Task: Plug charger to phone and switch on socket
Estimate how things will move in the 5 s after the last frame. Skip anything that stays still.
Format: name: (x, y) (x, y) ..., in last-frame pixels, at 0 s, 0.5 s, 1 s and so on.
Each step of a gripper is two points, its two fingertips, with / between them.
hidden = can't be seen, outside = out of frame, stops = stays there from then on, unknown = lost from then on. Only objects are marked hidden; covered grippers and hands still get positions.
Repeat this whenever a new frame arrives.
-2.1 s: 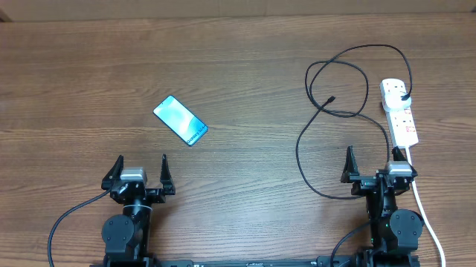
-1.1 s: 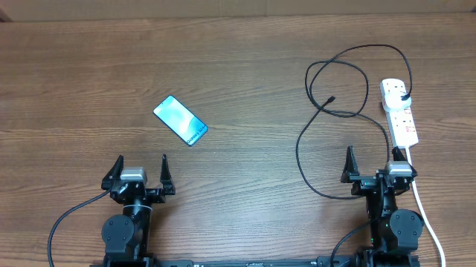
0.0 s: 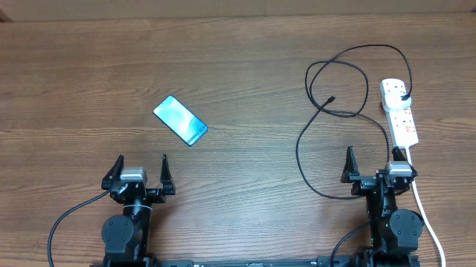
robot's left gripper: (123, 158)/(164, 157) (110, 157)/(156, 156) (99, 133)/(148, 132) (119, 121)/(162, 112) (134, 139)/(171, 117) (154, 118)/(183, 93) (164, 123)/(191, 101) (165, 128)/(189, 106) (166, 126)/(190, 104) (167, 132)/(190, 110) (168, 133)/(189, 110)

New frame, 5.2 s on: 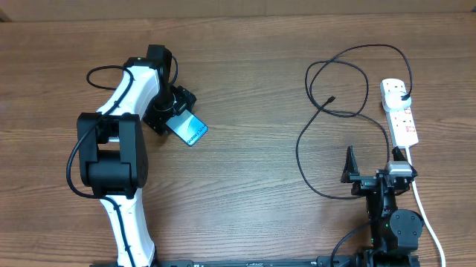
blue-screen smartphone: (181, 120) (181, 120) (181, 120) (180, 121) (180, 121) (179, 121) (189, 121) (201, 120) (214, 117) (219, 115) (221, 114)
robot's left gripper: (169, 133)/(191, 111) (172, 136)/(193, 113) (171, 136)/(193, 112) (168, 135)/(190, 112) (168, 133)/(187, 113) (170, 131)/(186, 114) (174, 136)/(192, 120) (198, 129)/(215, 111) (211, 122)/(226, 103) (215, 120)/(229, 99) (216, 120)/(229, 99)
robot's right gripper: (352, 148)/(395, 148) (352, 148)/(394, 148) (352, 148)/(394, 148) (352, 148)/(395, 148) (352, 148)/(394, 148) (352, 148)/(394, 148) (352, 148)/(395, 148) (352, 148)/(394, 148) (326, 159)/(356, 144) (317, 167)/(336, 155) (318, 133)/(343, 131)

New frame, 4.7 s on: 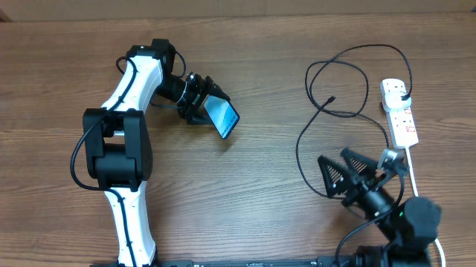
blue-screen smartphone: (219, 115) (222, 114) (240, 106) (247, 99) (248, 98) (248, 98) (248, 98) (248, 99) (246, 99) (243, 99) (281, 85)
robot's left gripper: (216, 120)/(229, 99) (217, 119)/(230, 98) (237, 113)/(246, 90) (246, 106)/(249, 80) (248, 107)/(252, 81) (248, 107)/(252, 81) (248, 108)/(252, 82) (248, 108)/(252, 83) (247, 109)/(252, 83) (247, 109)/(253, 76) (220, 71)/(226, 41)
robot's right gripper: (322, 157)/(345, 149) (285, 134)/(313, 133) (248, 139)/(282, 138) (264, 163)/(299, 163) (250, 140)/(285, 138) (240, 113)/(276, 112) (234, 106)/(262, 102) (239, 105)/(255, 102) (247, 104)/(251, 104) (248, 103)/(248, 103) (292, 90)/(292, 90)

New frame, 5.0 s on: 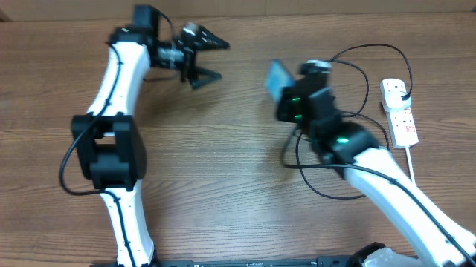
blue-screen smartphone: (281, 85) (308, 91) (298, 101) (276, 109) (264, 113) (254, 117) (241, 116) (226, 109) (217, 108) (218, 113) (221, 115)
robot's left gripper: (220, 71)/(226, 41) (148, 73)/(173, 48) (168, 116)/(194, 89) (247, 139)/(262, 107) (251, 136)/(258, 114) (253, 125)/(255, 119) (247, 116)/(248, 115) (211, 102)/(212, 99) (212, 106)/(213, 102) (218, 113)/(219, 110) (220, 114)/(221, 110)
robot's right gripper: (292, 90)/(292, 90) (342, 97)/(342, 97) (300, 105)/(300, 105) (291, 112)/(291, 113) (259, 127)/(259, 127) (259, 126)/(259, 126) (259, 113)/(260, 139) (286, 119)/(310, 138) (321, 87)/(348, 104) (319, 90)/(338, 101) (320, 99)/(333, 106)

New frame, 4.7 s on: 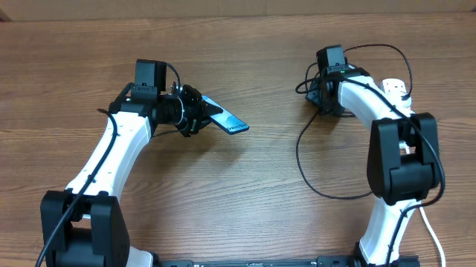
blue-screen smartphone: (222, 114) (221, 115) (221, 117) (224, 104) (229, 88) (233, 93) stops
robot's left gripper: (220, 114)/(221, 110) (220, 113)/(220, 113) (220, 116)/(220, 116) (225, 99)/(225, 98) (238, 87)/(238, 87) (239, 93)/(239, 92) (239, 90)/(239, 90) stops
robot's right gripper: (318, 96)/(335, 105) (322, 103)/(332, 109) (324, 107)/(327, 108) (324, 93)/(324, 93) (310, 102)/(310, 102) (264, 134)/(264, 134) (253, 135)/(253, 135) (248, 140)/(248, 140) (246, 137)/(246, 137) stops

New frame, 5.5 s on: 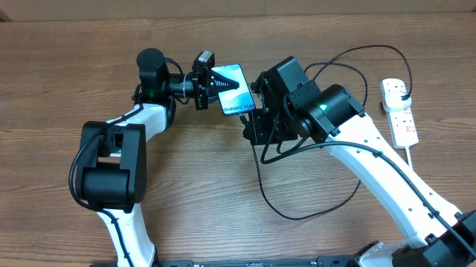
robot's right gripper: (248, 135)/(248, 135) (248, 134)/(248, 134) (248, 134)/(248, 134) (248, 133)/(248, 133) (246, 131)/(246, 131) (245, 130)/(246, 130) (246, 131)/(246, 131) (246, 132)/(246, 132) (246, 130)/(246, 130) (245, 128)/(255, 126) (239, 142)/(257, 137)

